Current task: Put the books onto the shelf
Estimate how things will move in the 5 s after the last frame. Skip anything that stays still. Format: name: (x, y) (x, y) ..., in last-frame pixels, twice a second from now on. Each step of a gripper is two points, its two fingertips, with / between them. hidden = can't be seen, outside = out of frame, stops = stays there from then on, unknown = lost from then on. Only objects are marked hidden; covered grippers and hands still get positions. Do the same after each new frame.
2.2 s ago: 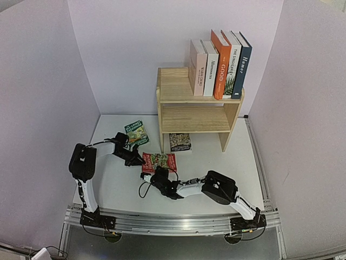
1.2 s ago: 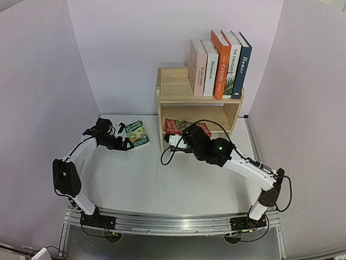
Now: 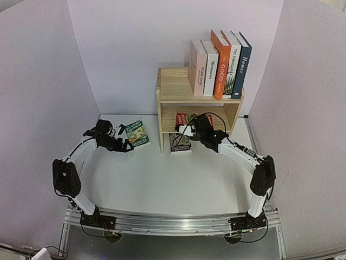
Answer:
left gripper: (134, 148)/(132, 150) (134, 148)/(132, 150) (134, 148)/(132, 150) (134, 148)/(132, 150) (134, 148)/(132, 151) (134, 148)/(132, 151) (134, 148)/(132, 151) (134, 148)/(132, 151) (134, 150)/(132, 152) (134, 154)/(130, 156) (141, 151)/(133, 152)
right gripper: (194, 120)/(194, 123) (195, 119)/(194, 132) (196, 118)/(194, 132) (197, 116)/(195, 130) (196, 116)/(194, 130) (195, 117)/(194, 132) (196, 115)/(195, 130) (196, 114)/(196, 129) (196, 113)/(195, 128) (194, 114)/(192, 130) (193, 121)/(188, 139)

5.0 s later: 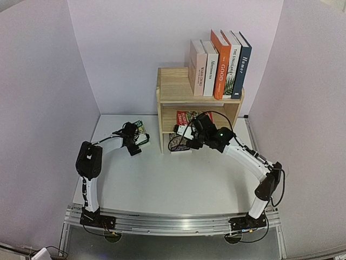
green paperback book: (137, 134) (135, 138) (133, 143) (134, 163) (134, 164) (134, 163) (137, 165) (141, 167) stops
left gripper: (141, 151)/(133, 152) (138, 150)/(132, 152) (135, 150)/(130, 153) (134, 169)/(131, 171) (139, 166)/(135, 168) (140, 165)/(137, 167) (137, 162)/(133, 164) (134, 158)/(128, 160) (131, 167)/(124, 168) (132, 170)/(128, 170) (135, 167)/(132, 168)
right gripper: (193, 121)/(188, 139) (182, 135)/(177, 147) (169, 150)/(164, 156) (154, 158)/(154, 163) (143, 160)/(148, 171) (140, 158)/(146, 170) (142, 160)/(146, 168) (145, 163)/(148, 167) stops

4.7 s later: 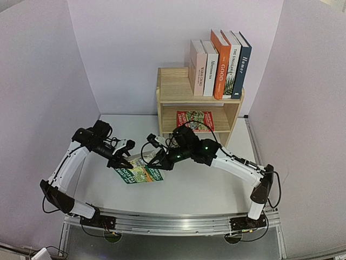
green paperback book: (138, 168) (141, 168) (143, 169) (143, 171) (140, 162) (139, 160) (139, 161) (139, 162) (138, 161) (150, 157) (165, 147)
left gripper: (133, 167)/(130, 168) (136, 167)/(132, 168) (138, 168)/(134, 170) (138, 169)/(135, 171) (134, 160)/(132, 162) (133, 159)/(132, 161) (133, 159)/(132, 161) (134, 160)/(132, 162) (133, 159)/(131, 161) (132, 155)/(130, 157) (131, 153)/(128, 155)
right gripper: (146, 165)/(149, 167) (146, 164)/(149, 167) (148, 162)/(151, 166) (151, 157)/(156, 162) (151, 165)/(159, 167) (149, 166)/(156, 169) (147, 165)/(152, 169) (146, 163)/(150, 168) (145, 162)/(148, 167) (156, 158)/(157, 162) (170, 146)/(170, 151)

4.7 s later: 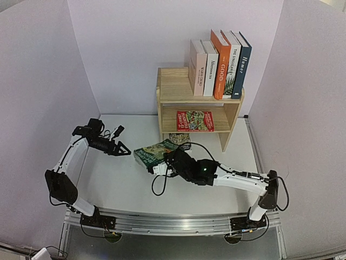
green paperback book: (157, 154) (172, 140) (186, 125) (197, 114) (196, 117) stops
right gripper: (164, 154)/(164, 159) (175, 139)/(175, 144) (186, 125)/(186, 129) (194, 113)/(194, 118) (192, 115)/(192, 120) (191, 116)/(192, 122) (193, 115)/(193, 130) (192, 128)/(191, 141) (188, 162)/(185, 161) (190, 157)/(188, 158) (192, 147)/(191, 154)

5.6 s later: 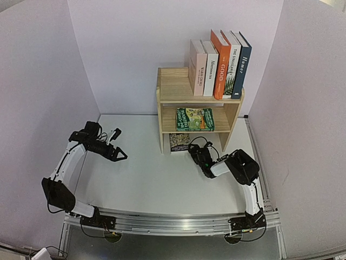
dark purple paperback book: (180, 139) (180, 139) (180, 141) (181, 151) (183, 163) (183, 172) (179, 172) (173, 185) (171, 187) (170, 184) (165, 175)
left gripper: (128, 157)/(125, 159) (128, 157)/(125, 159) (128, 157)/(125, 159) (136, 164)/(132, 165) (147, 173)/(141, 173) (155, 180)/(148, 179) (156, 180)/(149, 179) (157, 178)/(150, 178) (160, 178)/(154, 179) (160, 174)/(157, 175) (153, 168)/(152, 170)
right gripper: (190, 144)/(189, 150) (187, 148)/(187, 152) (188, 152)/(188, 155) (190, 160)/(190, 162) (192, 169)/(192, 171) (193, 174)/(193, 177) (189, 169)/(189, 172) (178, 176)/(179, 178) (172, 176)/(174, 178) (171, 174)/(172, 180) (169, 176)/(166, 189)

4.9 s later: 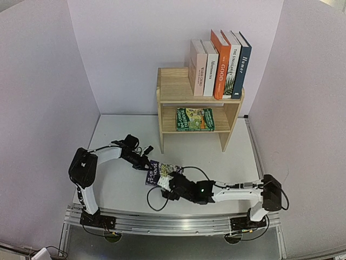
dark purple paperback book: (164, 175) (165, 174) (164, 171) (163, 168) (192, 126) (192, 121) (193, 117) (193, 119) stops
left gripper: (153, 168)/(151, 171) (154, 167)/(152, 169) (152, 165)/(150, 167) (142, 148)/(139, 149) (138, 150)/(135, 152) stops
right gripper: (169, 177)/(166, 191) (167, 173)/(166, 183) (166, 173)/(165, 177) (167, 166)/(167, 171) (194, 126)/(193, 131) (192, 120)/(191, 125) (190, 116)/(190, 121) (192, 115)/(192, 124) (194, 115)/(193, 126) (197, 113)/(195, 130) (194, 112)/(193, 129)

